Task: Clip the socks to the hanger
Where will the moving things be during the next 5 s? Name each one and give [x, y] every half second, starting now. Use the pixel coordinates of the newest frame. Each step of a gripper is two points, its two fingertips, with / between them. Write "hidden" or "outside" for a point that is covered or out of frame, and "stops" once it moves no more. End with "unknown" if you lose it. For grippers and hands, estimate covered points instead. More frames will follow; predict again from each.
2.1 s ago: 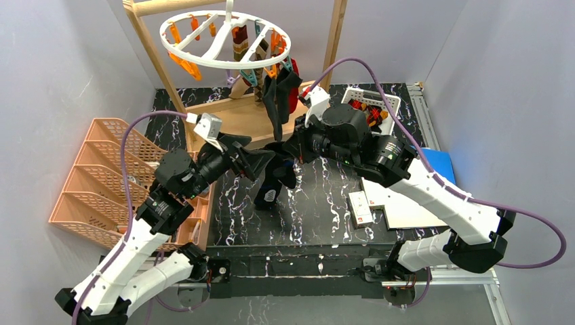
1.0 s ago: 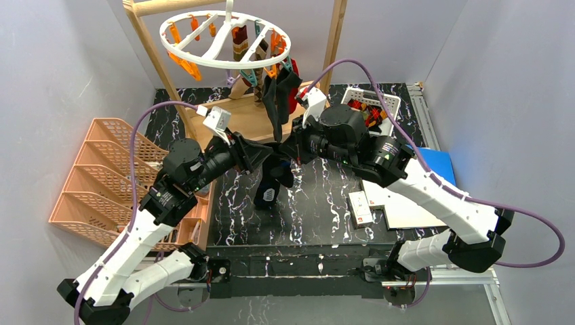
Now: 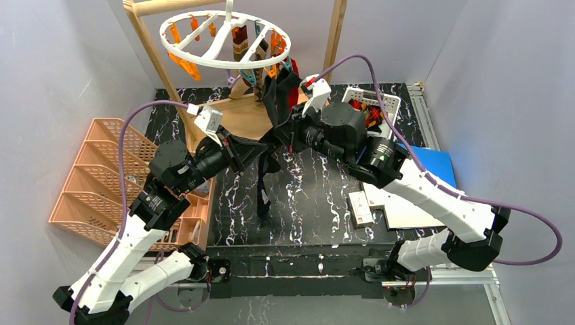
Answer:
black sock with grey patch: [268, 171] [269, 172] [268, 171] [276, 176] [271, 188] [273, 187] [273, 186] [270, 189] [269, 189] [259, 182] [246, 163]
robot's left gripper: [266, 144]/[267, 145] [267, 148]/[270, 150] [248, 139]/[269, 156] [237, 137]/[260, 166] [250, 154]/[261, 173] [259, 158]/[265, 171] [265, 163]/[267, 165] [265, 163]/[266, 165] [258, 160]/[259, 162] [241, 145]/[243, 146] [230, 129]/[232, 129]
robot's right gripper: [274, 129]/[274, 129] [272, 131]/[272, 131] [271, 137]/[271, 137] [272, 149]/[272, 149] [273, 155]/[273, 155] [273, 157]/[273, 157] [272, 157]/[272, 157] [269, 156]/[281, 146] [290, 137]/[311, 125] [272, 113]/[291, 104] [252, 95]/[274, 84]

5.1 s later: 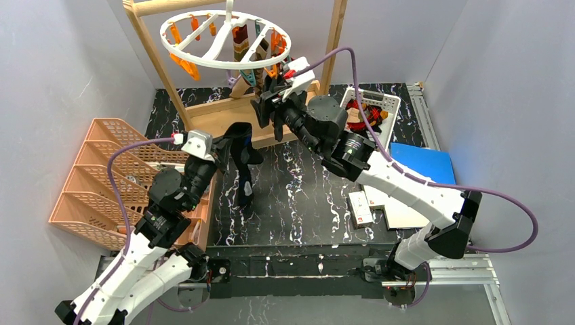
robot's right gripper: [252, 98]/[274, 88] [252, 95]/[274, 83] [242, 95]/[264, 82] [242, 88]/[265, 78] [238, 80]/[264, 70] [236, 73]/[262, 64] [235, 71]/[259, 63] [238, 73]/[255, 67] [241, 72]/[250, 69] [242, 69]/[245, 68] [250, 70]/[259, 67]

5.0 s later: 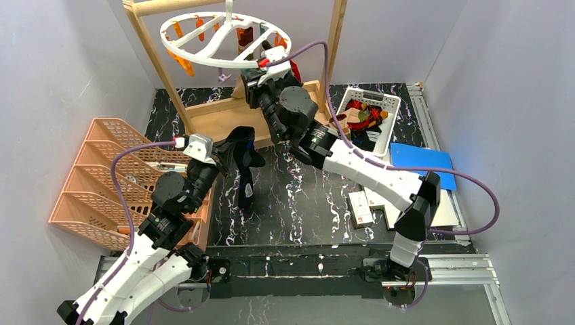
plain dark grey socks: [282, 99] [283, 95] [289, 83] [294, 85] [286, 89] [283, 97] [282, 100] [267, 107] [273, 108] [271, 107] [274, 103]
brown argyle socks: [252, 66] [251, 69] [236, 71] [247, 73] [244, 69] [250, 72] [249, 66] [253, 63] [258, 66] [254, 64] [250, 64]
red sock: [295, 84] hidden [271, 68] [279, 73] [283, 74] [289, 80] [293, 85] [285, 90] [296, 96] [291, 93] [288, 87]
robot's right gripper: [243, 73]/[249, 71] [267, 58]/[280, 55] [282, 54]/[296, 52] [283, 53]/[300, 51] [299, 63]/[319, 58] [270, 80]/[284, 71] [247, 72]/[258, 65] [258, 59]/[271, 56] [274, 72]/[290, 66] [256, 74]/[266, 75] [250, 68]/[257, 75]

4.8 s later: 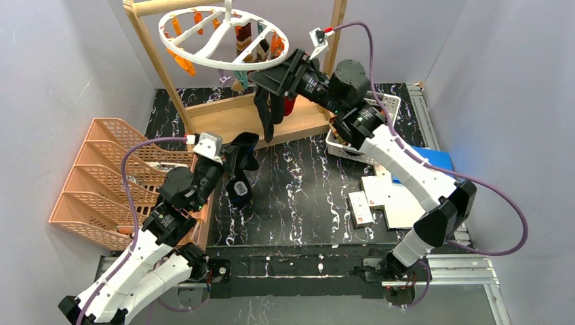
black sock with grey patch: [242, 169] [241, 169] [241, 169] [241, 169] [241, 169] [241, 169] [241, 169] [243, 167] [248, 163] [254, 158] [256, 157]
plain dark grey socks: [270, 107] [278, 98] [285, 89] [291, 82] stops
brown argyle socks: [252, 63] [249, 65] [244, 68] [233, 73] [234, 72] [238, 72] [242, 73] stops
red sock: [288, 91] [288, 82] [285, 73] [270, 66] [269, 69] [272, 70] stops
robot's left gripper: [237, 142]/[239, 143] [237, 143]/[238, 143] [237, 143]/[238, 143] [238, 143]/[240, 143] [238, 143]/[239, 143] [238, 143]/[239, 143] [238, 143]/[239, 143] [240, 140]/[242, 141] [252, 132]/[253, 133] [257, 126]/[258, 127] [257, 126]/[258, 127]
robot's right gripper: [249, 74]/[257, 78] [259, 61]/[265, 68] [288, 42]/[292, 49] [297, 34]/[299, 42] [295, 34]/[299, 45] [296, 33]/[300, 46] [305, 30]/[311, 42] [310, 43]/[328, 46] [298, 96]/[323, 86] [295, 84]/[320, 72] [286, 79]/[311, 66]

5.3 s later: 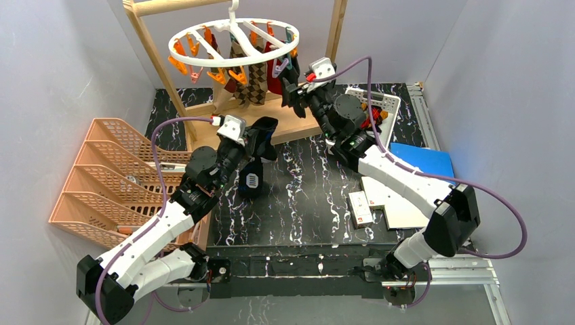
black sock with grey patch: [257, 156] [256, 157] [256, 158] [256, 158] [256, 158] [256, 158] [256, 158] [263, 146] [270, 125] [269, 121] [274, 120]
robot's left gripper: [256, 126]/[258, 127] [256, 128]/[258, 128] [256, 128]/[257, 129] [255, 128]/[257, 129] [255, 128]/[257, 129] [255, 128]/[257, 129] [255, 128]/[257, 129] [257, 125]/[258, 126] [258, 101]/[260, 101] [261, 93]/[263, 94] [262, 85]/[264, 86]
robot's right gripper: [285, 77]/[309, 65] [283, 68]/[306, 58] [278, 62]/[301, 52] [275, 58]/[298, 47] [274, 58]/[294, 49] [273, 56]/[293, 47] [271, 59]/[291, 51] [274, 57]/[288, 52] [274, 59]/[287, 54] [275, 60]/[289, 54] [275, 62]/[294, 55]

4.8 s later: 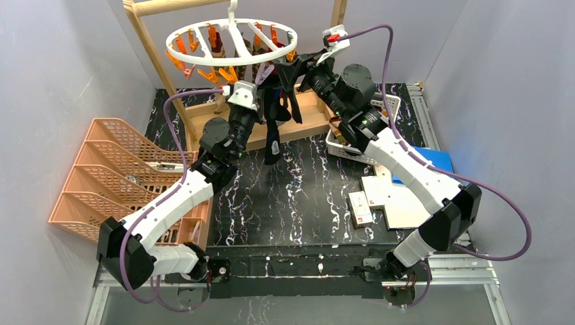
black sock with grey patch: [274, 119] [273, 120] [271, 120] [263, 127] [252, 135] [242, 145] [243, 154] [243, 156] [243, 155] [246, 152] [251, 148]
red sock: [279, 73] [280, 73] [281, 73] [282, 73] [283, 74] [285, 75] [288, 78] [289, 78] [290, 77] [281, 72] [268, 66]
robot's left gripper: [262, 85]/[264, 86] [266, 85]/[268, 85] [262, 89]/[264, 90] [256, 98]/[258, 98] [241, 108]/[243, 108] [229, 120]/[231, 121] [230, 128]/[232, 128] [230, 128]/[232, 128] [231, 127]/[233, 127] [235, 124]/[236, 125] [245, 113]/[247, 113]
robot's right gripper: [275, 63]/[294, 56] [287, 62]/[307, 56] [270, 74]/[294, 63] [267, 75]/[292, 64] [273, 84]/[297, 76] [271, 87]/[296, 80] [263, 69]/[281, 67] [270, 51]/[277, 60] [276, 47]/[280, 58] [291, 40]/[295, 51] [299, 38]/[306, 50]

